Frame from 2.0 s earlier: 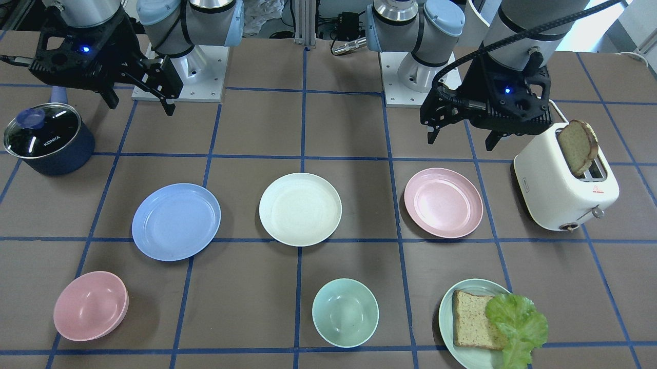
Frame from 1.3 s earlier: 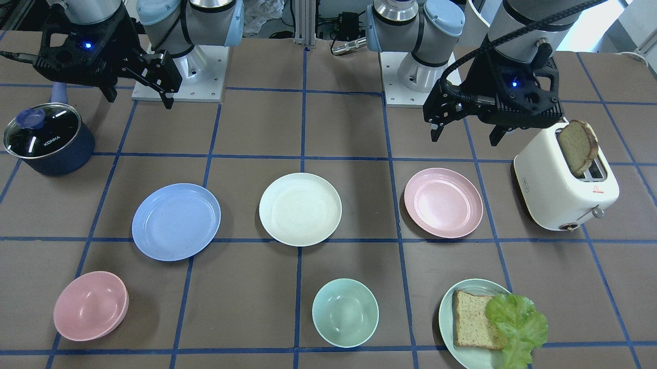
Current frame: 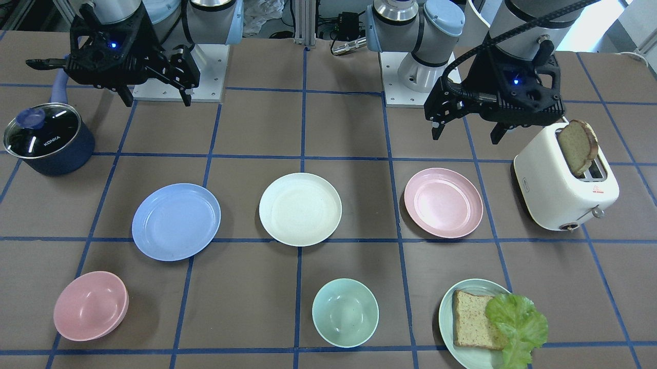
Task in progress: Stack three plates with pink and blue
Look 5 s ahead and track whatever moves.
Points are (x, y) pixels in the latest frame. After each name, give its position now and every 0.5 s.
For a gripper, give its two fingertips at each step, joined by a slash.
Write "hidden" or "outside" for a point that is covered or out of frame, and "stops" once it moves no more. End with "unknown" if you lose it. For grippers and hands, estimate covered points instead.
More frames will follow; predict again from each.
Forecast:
pink plate: (443, 203) (443, 203) (443, 203) (443, 203) (443, 203) (443, 203) (443, 203) (443, 203) (443, 203) (420, 205) (392, 207)
robot's left gripper: (491, 140)/(437, 136) (490, 138)/(436, 134) (490, 137)/(436, 133) (490, 136)/(436, 132) (469, 154)/(421, 150) (436, 176)/(398, 173) (422, 193)/(388, 191) (413, 196)/(399, 195) (407, 197)/(406, 197) (389, 200)/(387, 200) (355, 197)/(354, 197)
robot's right gripper: (187, 104)/(134, 104) (184, 107)/(130, 107) (182, 109)/(128, 109) (180, 108)/(125, 108) (180, 109)/(126, 109) (178, 108)/(124, 108) (176, 108)/(121, 107) (176, 109)/(121, 108) (175, 108)/(120, 108) (175, 109)/(120, 108) (170, 113)/(115, 113)

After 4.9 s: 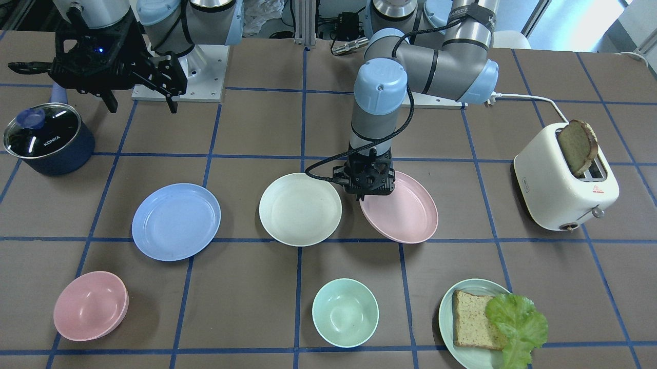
pink plate: (398, 207) (360, 206) (328, 204) (312, 200) (301, 199) (300, 202) stops
robot's left gripper: (361, 198)/(359, 198) (321, 195)/(319, 195) (287, 193)/(285, 193) (265, 184)/(263, 184) (265, 188)/(263, 188) (276, 194)/(246, 191) (336, 190)/(291, 188) (418, 168)/(371, 166) (453, 149)/(403, 148) (456, 145)/(407, 144) (459, 140)/(410, 140)
robot's right gripper: (172, 111)/(118, 111) (137, 132)/(83, 133) (114, 144)/(62, 147) (123, 169)/(75, 172) (127, 176)/(82, 179) (133, 191)/(89, 193) (135, 219)/(94, 221) (143, 232)/(104, 232) (150, 229)/(112, 230) (150, 229)/(115, 230) (144, 230)/(117, 230)

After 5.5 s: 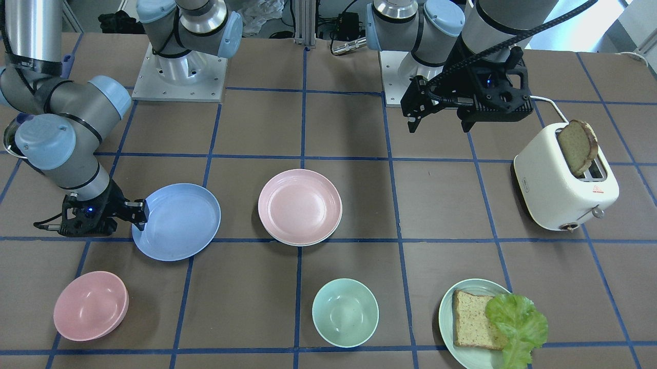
blue plate: (176, 221) (176, 221) (174, 224) (174, 226) (174, 228) (178, 227) (182, 225) (204, 221) (241, 215) (279, 210) (294, 206)
robot's right gripper: (142, 227)/(116, 228) (144, 227)/(121, 228) (141, 228)/(128, 229) (136, 229)/(133, 229) (135, 230)/(132, 230) (137, 228)/(135, 228) (138, 224)/(136, 224) (159, 223)/(157, 223) (206, 214)/(204, 214) (239, 203)/(237, 203) (250, 199)/(248, 199)

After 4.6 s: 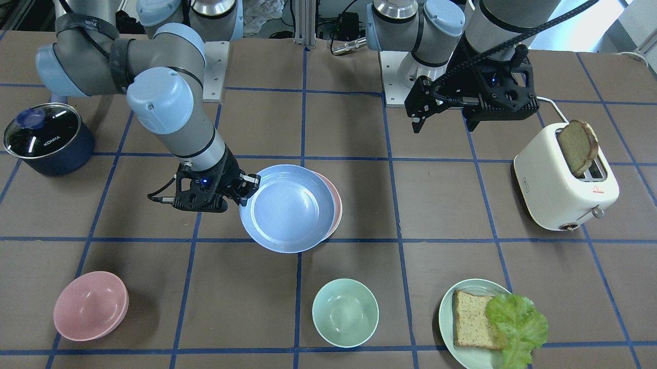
blue plate: (288, 208) (296, 205) stops
robot's right gripper: (244, 202)/(242, 201) (251, 198)/(249, 198) (262, 195)/(260, 195) (264, 195)/(262, 195) (264, 195)/(262, 195) (264, 196)/(262, 196) (265, 197)/(259, 197) (271, 199)/(245, 199) (264, 200)/(236, 200) (247, 197)/(217, 197) (213, 187)/(179, 188)

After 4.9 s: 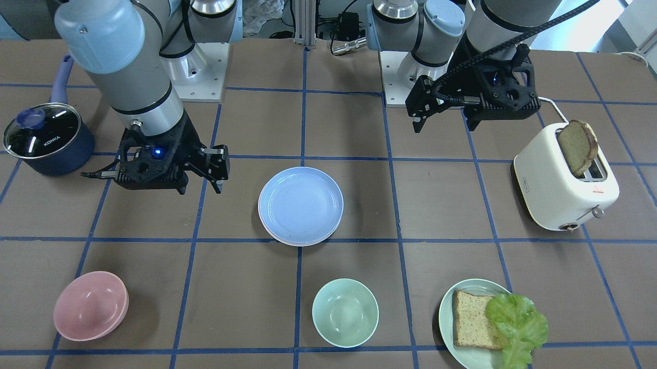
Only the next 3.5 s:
robot's left gripper: (467, 127)/(418, 129) (467, 127)/(418, 129) (468, 127)/(418, 128) (470, 127)/(420, 128) (475, 129)/(424, 129) (483, 132)/(432, 133) stops
robot's right gripper: (220, 190)/(187, 191) (189, 167)/(153, 168) (182, 144)/(144, 144) (186, 140)/(144, 140) (196, 136)/(143, 138) (196, 136)/(143, 140) (195, 130)/(142, 134) (195, 127)/(141, 131)

